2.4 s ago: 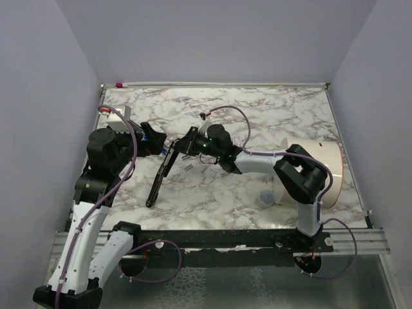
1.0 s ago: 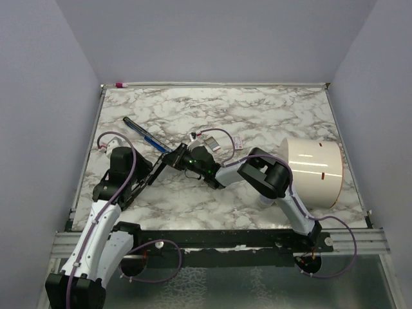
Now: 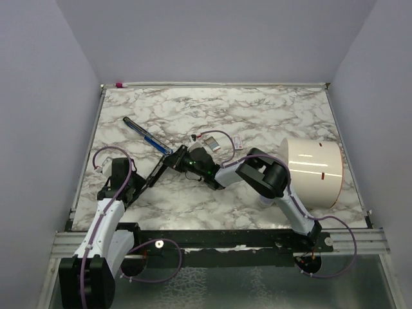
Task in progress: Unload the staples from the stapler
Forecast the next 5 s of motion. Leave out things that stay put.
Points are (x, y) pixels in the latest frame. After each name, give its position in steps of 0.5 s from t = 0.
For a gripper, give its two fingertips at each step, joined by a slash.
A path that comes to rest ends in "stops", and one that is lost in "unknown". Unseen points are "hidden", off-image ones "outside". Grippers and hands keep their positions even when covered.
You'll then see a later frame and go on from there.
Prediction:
robot's left gripper: (139, 186)/(143, 180) (139, 185)/(143, 179) (141, 183)/(148, 175) (139, 166)/(154, 156) (131, 128)/(152, 123) (128, 108)/(151, 104) (130, 104)/(152, 100) (132, 119)/(154, 117) stops
robot's right gripper: (160, 160)/(162, 161) (166, 159)/(170, 161) (171, 149)/(178, 147) (168, 164)/(176, 156) (152, 192)/(160, 182) (142, 189)/(151, 180) (183, 152)/(196, 140) (198, 145)/(213, 132) (202, 147)/(217, 135) (204, 148)/(217, 138) (207, 147)/(215, 141)

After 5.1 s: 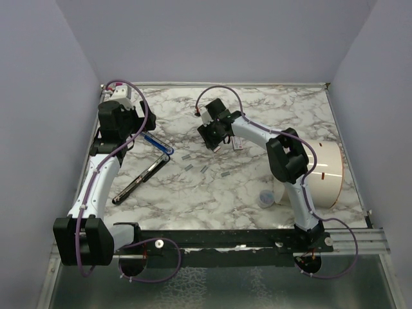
small staple box tray: (214, 145) (218, 152) (222, 158) (221, 160) (220, 162) stops
robot's left gripper: (133, 118)/(155, 116) (133, 118)/(155, 116) (134, 118)/(156, 116) (134, 118)/(156, 116) (136, 118)/(157, 116) (137, 119)/(158, 117) (138, 119)/(159, 117) (140, 119)/(161, 117) (145, 119)/(166, 118) stops
robot's right gripper: (208, 147)/(214, 141) (211, 151)/(216, 146) (216, 160)/(221, 154) (214, 167)/(220, 159) (201, 162)/(211, 154) (197, 173)/(207, 164) (202, 167)/(217, 164) (208, 167)/(214, 170) (206, 169)/(210, 171) (206, 170)/(210, 171) (203, 166)/(208, 168)

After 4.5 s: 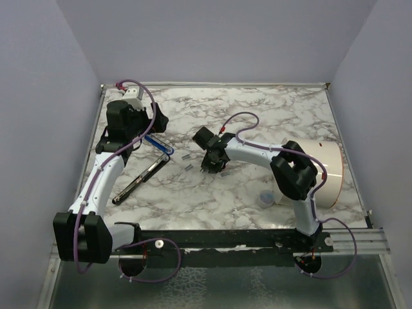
robot's right gripper: (206, 170)/(210, 171) (203, 166)/(208, 168) (204, 167)/(207, 168) (205, 169)/(207, 170) (205, 169)/(207, 170) (206, 168)/(207, 168) (203, 161)/(206, 162) (201, 162)/(204, 164) (201, 165)/(204, 167) stops

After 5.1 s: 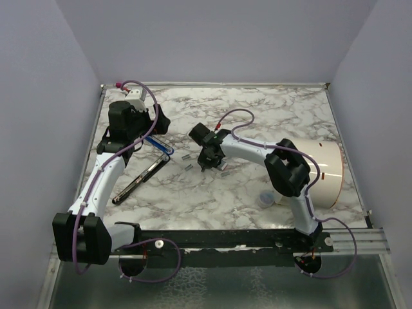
silver staple strip: (203, 168) (208, 162) (213, 159) (217, 161) stops
robot's left gripper: (148, 120)/(169, 120) (148, 120)/(169, 120) (149, 120)/(170, 120) (149, 120)/(170, 120) (149, 120)/(170, 120) (149, 120)/(170, 120) (149, 120)/(170, 120) (149, 120)/(170, 120) (149, 120)/(170, 121) (153, 121)/(173, 121) (189, 136)/(204, 139)
robot's right gripper: (203, 167)/(204, 167) (205, 160)/(206, 161) (214, 153)/(215, 154) (216, 155)/(216, 156) (217, 158)/(218, 158) (216, 158)/(217, 159) (216, 159)/(217, 160) (216, 160)/(217, 160) (214, 156)/(217, 158) (223, 151)/(236, 153) (218, 153)/(233, 149)

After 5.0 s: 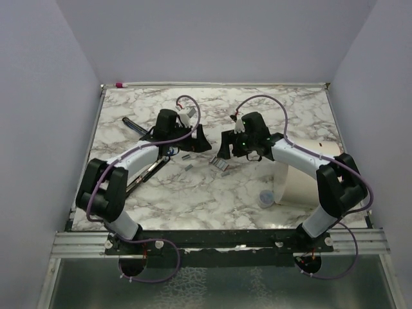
robot's left gripper: (197, 145)/(210, 146) (208, 157)/(218, 155) (214, 167)/(222, 165) (205, 148)/(215, 147) (198, 143)/(210, 145) stops
robot's right gripper: (219, 155)/(232, 151) (222, 161)/(232, 158) (227, 161)/(238, 158) (223, 163)/(239, 161) (219, 164)/(234, 165) stops

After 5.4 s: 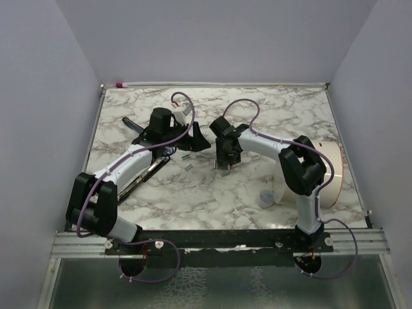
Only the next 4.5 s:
robot's right gripper: (221, 164)/(231, 164) (219, 164)/(233, 163) (221, 155)/(236, 154) (220, 162)/(235, 162) (219, 164)/(233, 163) (219, 163)/(231, 163) (219, 164)/(232, 163) (221, 164)/(232, 163) (220, 163)/(232, 163) (223, 157)/(236, 156)

